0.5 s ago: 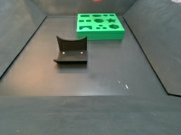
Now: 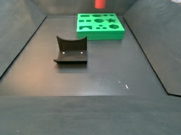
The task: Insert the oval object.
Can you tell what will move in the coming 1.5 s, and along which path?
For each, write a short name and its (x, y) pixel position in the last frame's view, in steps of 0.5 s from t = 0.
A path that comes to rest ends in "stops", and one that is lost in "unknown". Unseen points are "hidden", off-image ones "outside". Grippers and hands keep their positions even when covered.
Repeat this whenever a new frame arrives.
red oval peg: (100, 4) (98, 7) stops

